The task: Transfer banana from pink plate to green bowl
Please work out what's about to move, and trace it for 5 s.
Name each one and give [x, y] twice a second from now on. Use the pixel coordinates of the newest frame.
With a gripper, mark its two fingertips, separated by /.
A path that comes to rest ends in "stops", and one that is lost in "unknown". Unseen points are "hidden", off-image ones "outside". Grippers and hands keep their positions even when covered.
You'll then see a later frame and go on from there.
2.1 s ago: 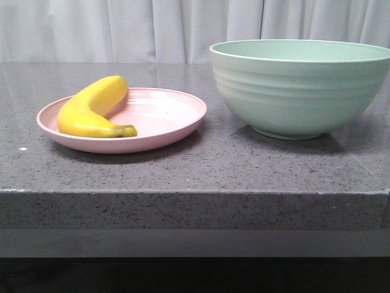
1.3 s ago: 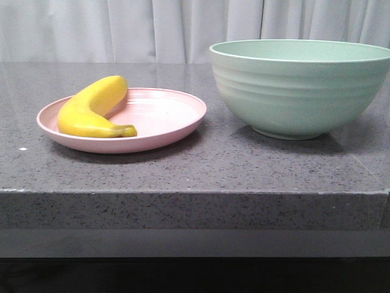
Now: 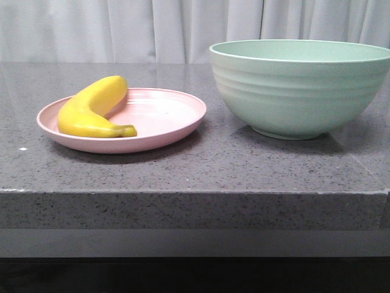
yellow banana: [94, 108] [94, 108] [94, 108] [94, 108] [94, 108] [97, 110] [101, 112] [119, 40] [160, 25] [202, 13] [215, 12]
robot's left gripper: outside outside outside outside/[25, 48] [62, 101]/[103, 99] [67, 120]/[108, 118] [77, 122]/[101, 120] [100, 56]/[122, 53] [187, 10]/[214, 1] [205, 9]/outside [206, 8]/outside

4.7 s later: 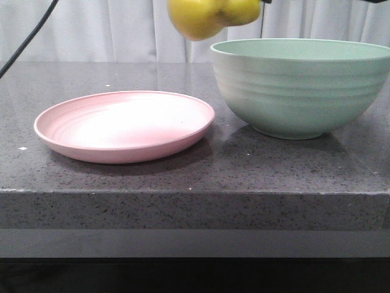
yellow banana: [212, 10] [218, 14] [273, 4] [289, 50] [285, 65] [283, 67] stops
robot's left gripper: [206, 8]/outside [205, 2]/outside [197, 6]/outside [197, 6]/outside [196, 6]/outside outside outside outside outside outside outside
robot's right gripper: outside outside outside outside/[304, 2] [274, 23]/[301, 29] outside outside outside outside stops

